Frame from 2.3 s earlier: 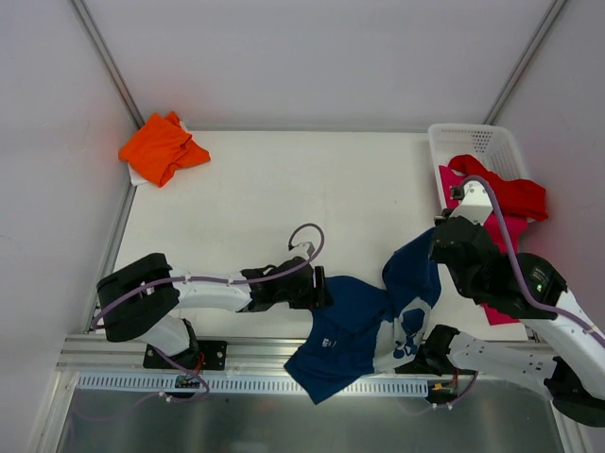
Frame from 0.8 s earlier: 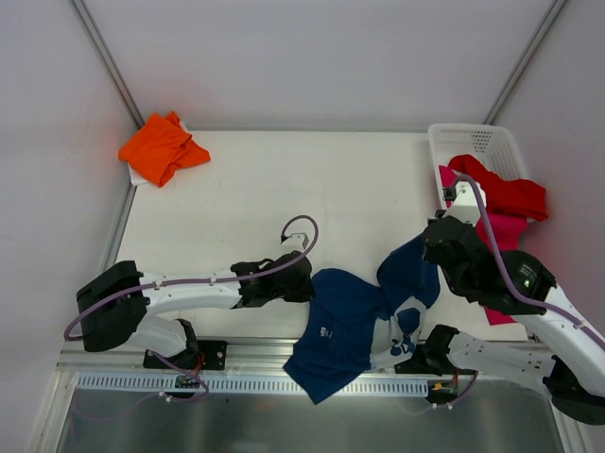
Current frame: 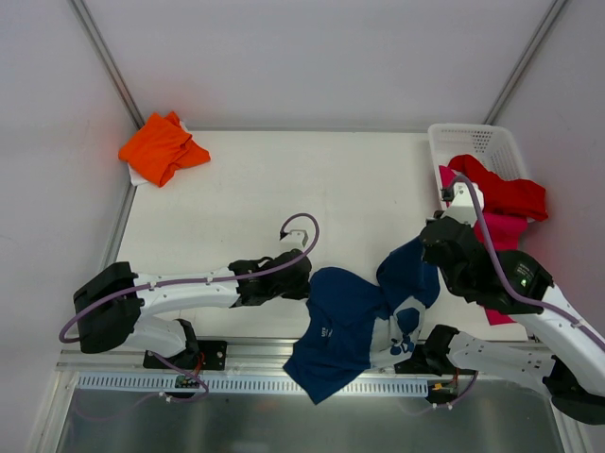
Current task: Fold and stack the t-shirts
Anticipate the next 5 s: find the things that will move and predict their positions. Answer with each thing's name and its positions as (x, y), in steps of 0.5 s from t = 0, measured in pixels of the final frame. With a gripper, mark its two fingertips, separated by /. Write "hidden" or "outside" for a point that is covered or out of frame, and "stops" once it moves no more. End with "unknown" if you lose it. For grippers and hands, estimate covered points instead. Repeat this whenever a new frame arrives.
navy blue t-shirt with cartoon print: (363, 318) (343, 289) (308, 269) (307, 323) (321, 297) (331, 264) (325, 242) (318, 218) (317, 212) stops
robot's left gripper: (309, 287)/(309, 287) (280, 201)/(281, 201) (143, 184)/(143, 185) (86, 248)/(86, 250) (254, 167)/(255, 168) (238, 156)/(238, 156) (244, 135)/(245, 135) (228, 118)/(246, 119) (212, 117)/(240, 115) (211, 119)/(246, 118) (254, 202)/(285, 204)
robot's right gripper: (432, 233)/(432, 233) (473, 212)/(473, 212) (515, 232)/(515, 232) (502, 257)/(502, 257) (448, 202)/(448, 202) (437, 184)/(437, 184) (411, 171)/(411, 171) (406, 151)/(410, 151) (399, 147)/(428, 146) (280, 132)/(304, 133) (293, 204)/(312, 208)

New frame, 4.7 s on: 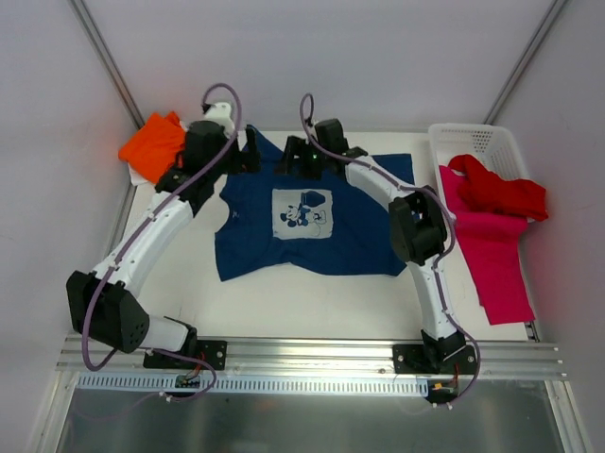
navy blue t-shirt with cartoon print: (317, 212) (317, 213) (317, 214) (316, 215) (315, 216) (315, 216) (314, 217) (314, 218) (312, 219) stops
robot's left gripper: (225, 153)/(260, 155) (253, 218)/(282, 217) (244, 235)/(272, 230) (243, 236)/(271, 230) (242, 239)/(269, 233) (242, 238)/(269, 232) (241, 239)/(268, 233) (240, 241)/(267, 234) (237, 245)/(263, 238) (234, 252)/(260, 245) (231, 249)/(261, 241)
robot's right gripper: (275, 172)/(295, 176) (292, 190)/(311, 192) (266, 151)/(284, 155) (262, 157)/(276, 166) (263, 153)/(277, 163) (261, 160)/(276, 169) (251, 157)/(267, 166) (253, 164)/(269, 173) (260, 151)/(276, 162) (299, 110)/(316, 125) (310, 94)/(338, 103)

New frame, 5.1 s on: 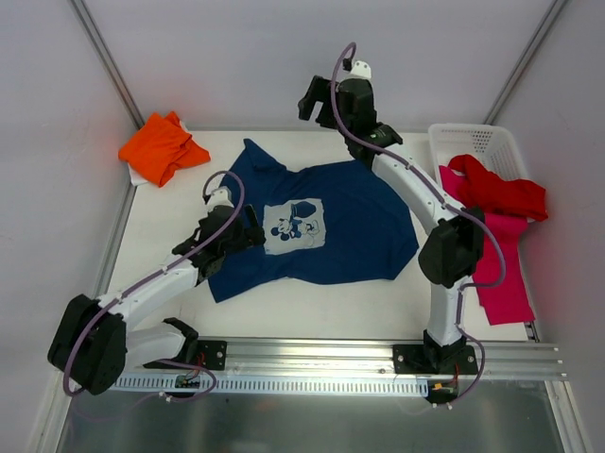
robot's left gripper: (232, 237)/(262, 230) (235, 178)/(263, 170) (248, 167)/(268, 154) (250, 168)/(266, 153) (255, 172)/(268, 157) (259, 164)/(267, 156) (262, 161)/(263, 161) (268, 144)/(269, 143) (268, 140)/(283, 123) (268, 99)/(284, 85) (230, 186)/(253, 170)
robot's right gripper: (301, 106)/(331, 112) (336, 259)/(369, 252) (378, 261)/(415, 262) (391, 270)/(429, 272) (398, 273)/(436, 276) (399, 272)/(437, 276) (400, 274)/(438, 277) (400, 275)/(438, 278) (389, 278)/(427, 279) (369, 276)/(404, 275) (324, 265)/(359, 257)

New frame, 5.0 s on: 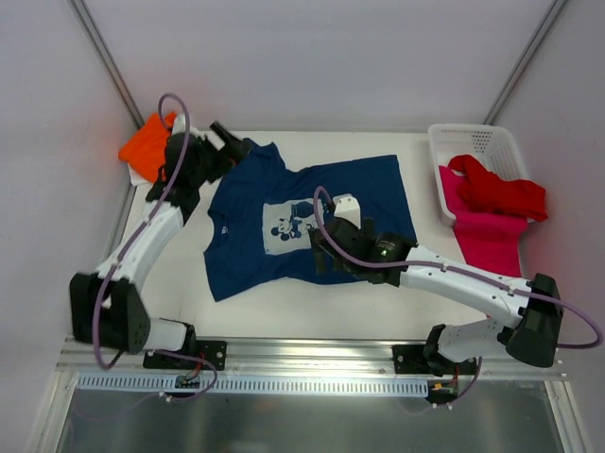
navy blue t-shirt with cartoon print: (307, 221) (307, 221) (307, 221) (307, 221) (307, 221) (308, 220) (310, 218) (314, 214) (316, 208) stops
robot's left gripper: (230, 162)/(251, 145) (230, 294)/(259, 283) (202, 318)/(231, 299) (197, 310)/(222, 288) (212, 294)/(229, 278) (224, 288)/(224, 288) (236, 261)/(236, 260) (242, 226)/(243, 226) (251, 186)/(252, 185) (233, 182)/(259, 167) (216, 235)/(245, 220)
robot's right gripper: (322, 258)/(357, 249) (322, 294)/(355, 285) (313, 318)/(345, 307) (319, 319)/(351, 308) (320, 320)/(352, 310) (321, 322)/(353, 312) (320, 320)/(352, 310) (318, 317)/(350, 307) (309, 310)/(341, 300) (306, 309)/(337, 299) (299, 320)/(330, 308)

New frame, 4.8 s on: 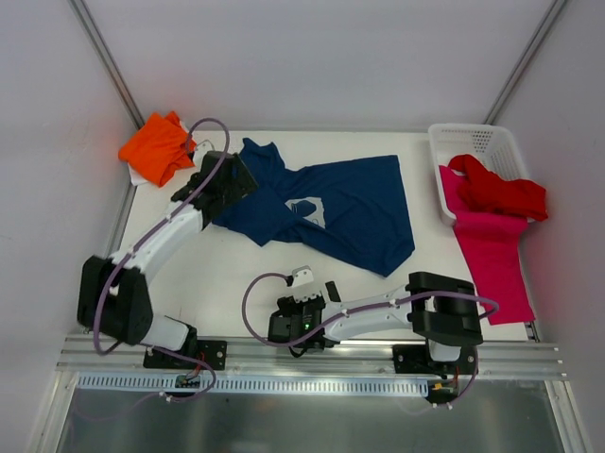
robot's left gripper: (223, 199)/(252, 183) (214, 240)/(241, 226) (222, 231)/(247, 218) (218, 219)/(241, 206) (224, 216)/(246, 203) (222, 210)/(244, 198) (217, 214)/(241, 201) (220, 218)/(243, 206) (225, 218)/(249, 207) (226, 217)/(249, 206) (235, 212)/(240, 209)
robot's right gripper: (302, 314)/(333, 303) (302, 329)/(333, 316) stops

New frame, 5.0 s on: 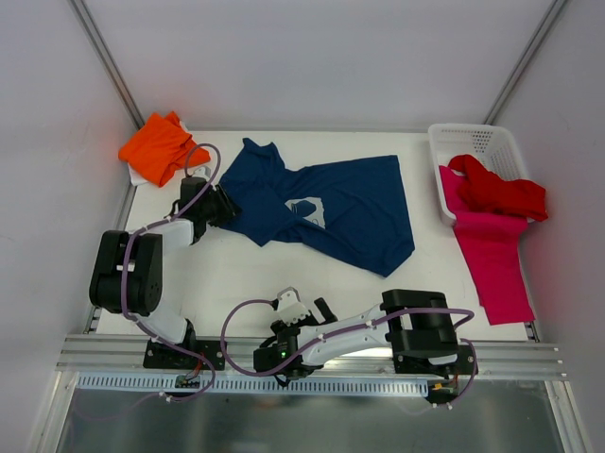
navy blue t-shirt with cartoon print: (317, 205) (317, 205) (316, 205) (312, 210) (309, 216) (307, 218) stops
robot's left gripper: (234, 212)/(241, 209) (237, 211)/(238, 211) (230, 193)/(231, 193) (224, 220)/(225, 220) (222, 254)/(222, 253) (222, 278)/(223, 278) (203, 288)/(220, 264) (210, 295)/(227, 271) (216, 291)/(232, 272) (225, 281)/(225, 280) (230, 283)/(230, 283)
robot's right gripper: (306, 331)/(334, 316) (306, 330)/(334, 315) (305, 329)/(334, 314) (306, 328)/(335, 313) (305, 328)/(335, 314) (308, 330)/(338, 317) (336, 308)/(371, 302) (362, 276)/(391, 287) (347, 266)/(373, 277) (360, 267)/(387, 279) (383, 279)/(412, 293)

